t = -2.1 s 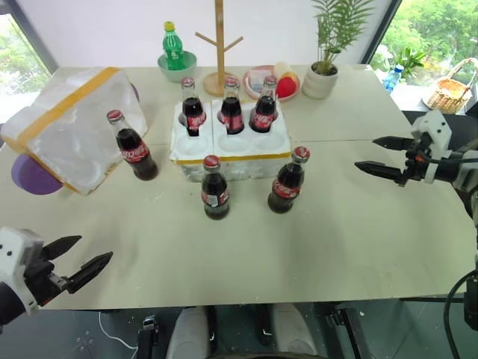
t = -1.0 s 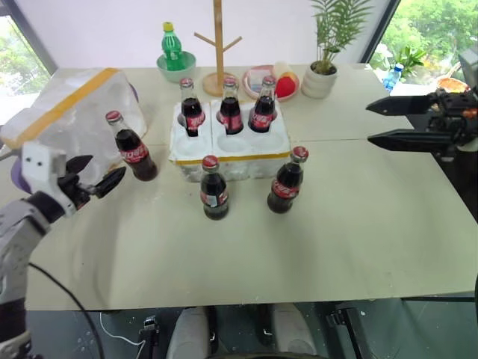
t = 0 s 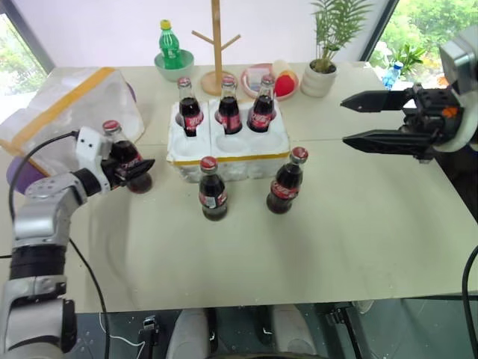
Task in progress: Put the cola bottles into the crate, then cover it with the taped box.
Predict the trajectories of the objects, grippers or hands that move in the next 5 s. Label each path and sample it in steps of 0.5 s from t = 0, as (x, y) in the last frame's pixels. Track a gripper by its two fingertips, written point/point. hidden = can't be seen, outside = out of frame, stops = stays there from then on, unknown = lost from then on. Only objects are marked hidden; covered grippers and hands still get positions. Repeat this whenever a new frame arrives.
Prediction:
glass cola bottle: (129, 159) (146, 93) (217, 90) (228, 107) (235, 124) (236, 133) stops
glass cola bottle: (215, 191) (221, 189) (219, 190) (219, 190) (219, 190) (217, 190) (218, 189) (217, 187) (196, 146) (186, 111) (195, 124)
white foam box with yellow tape and purple handles: (72, 132) (85, 126) (80, 126) (79, 127) (79, 128) (78, 128) (80, 128) stops
left gripper: (134, 149)/(155, 160) (169, 90)/(183, 106) (233, 91)/(246, 102) (233, 100)/(247, 117) (229, 108)/(242, 134) (214, 116)/(226, 144) (218, 147)/(229, 177) (219, 174)/(230, 201) (202, 139)/(212, 157) (194, 107)/(204, 123) (200, 126)/(206, 146)
right gripper: (340, 104)/(342, 139) (338, 108)/(335, 144) (349, 117)/(341, 151) (351, 121)/(341, 153) (349, 120)/(338, 153) (344, 121)/(336, 154) (341, 122)/(333, 156) (338, 123)/(332, 157) (338, 120)/(331, 153) (338, 119)/(329, 151) (331, 133)/(320, 162)

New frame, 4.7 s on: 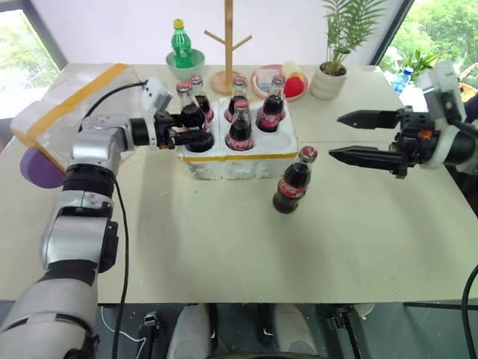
glass cola bottle: (238, 131) (238, 131) (238, 131) (238, 131) (235, 130) (233, 130) (233, 130) (228, 130) (236, 129) stops
glass cola bottle: (194, 121) (195, 125) (196, 130) (196, 132) (193, 132) (190, 132) (190, 132) (184, 134) (193, 132) stops
glass cola bottle: (293, 182) (293, 182) (293, 182) (293, 182) (298, 143) (286, 115) (273, 124) (266, 126) (273, 127) stops
white foam box with yellow tape and purple handles: (82, 127) (82, 127) (82, 127) (82, 127) (78, 128) (75, 128) (75, 126) (69, 131) (78, 126) (79, 125) (79, 90)
left gripper: (203, 119)/(211, 135) (197, 131)/(203, 154) (191, 144)/(195, 174) (187, 147)/(191, 182) (191, 142)/(195, 176) (188, 139)/(194, 172) (181, 138)/(191, 171) (60, 141)/(81, 176) (0, 150)/(10, 177) (43, 162)/(61, 182) (39, 132)/(53, 148)
right gripper: (337, 120)/(328, 152) (327, 142)/(314, 169) (317, 164)/(301, 185) (299, 175)/(281, 192) (288, 141)/(270, 154) (275, 116)/(260, 129) (263, 113)/(246, 135) (335, 82)/(313, 109) (311, 86)/(297, 117) (318, 88)/(302, 122) (333, 90)/(316, 123)

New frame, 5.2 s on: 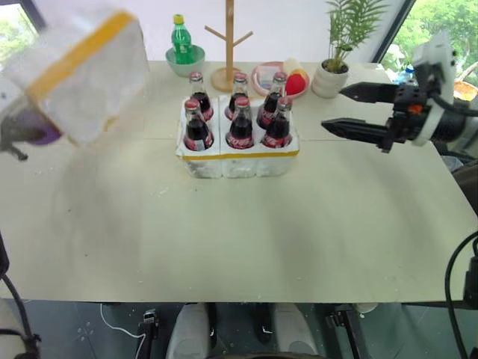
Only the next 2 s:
white foam box with yellow tape and purple handles: (79, 76) (162, 21) (235, 64) (236, 100) (235, 107)
left gripper: (37, 120)/(50, 134) (86, 27)/(88, 40) (151, 49)/(151, 61) (162, 72)/(161, 89) (111, 110)/(133, 144)
right gripper: (338, 91)/(321, 123) (354, 90)/(336, 122) (356, 92)/(336, 121) (354, 92)/(334, 120) (357, 117)/(338, 141)

